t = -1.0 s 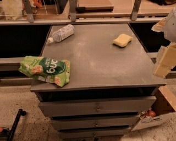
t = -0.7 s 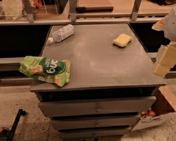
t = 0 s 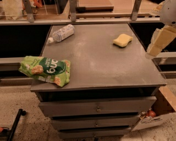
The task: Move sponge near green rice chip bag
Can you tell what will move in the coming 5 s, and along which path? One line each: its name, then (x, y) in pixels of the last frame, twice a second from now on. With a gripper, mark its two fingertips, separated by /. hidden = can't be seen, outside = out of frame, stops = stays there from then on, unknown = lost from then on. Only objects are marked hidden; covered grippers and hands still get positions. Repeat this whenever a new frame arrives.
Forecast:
robot gripper: (148, 56)/(150, 13) (142, 50)/(148, 11) (135, 43)/(145, 9) (129, 39)/(142, 10) (125, 40)/(137, 15) (121, 42)/(133, 20) (118, 44)/(130, 25) (117, 48)/(128, 30) (116, 50)/(127, 33) (118, 47)/(124, 37) (119, 44)/(122, 38)

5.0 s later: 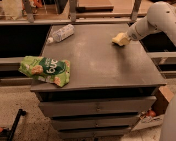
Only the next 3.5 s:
yellow sponge: (121, 39) (120, 35) (116, 35) (106, 43) (95, 52) (86, 59) (83, 60) (83, 65)
robot gripper: (119, 44)/(122, 38) (120, 40)/(121, 33) (117, 41)/(118, 34) (108, 50)/(107, 42) (98, 59)/(96, 51) (90, 66)/(88, 57) (87, 66)/(84, 58) (90, 75)/(83, 48)

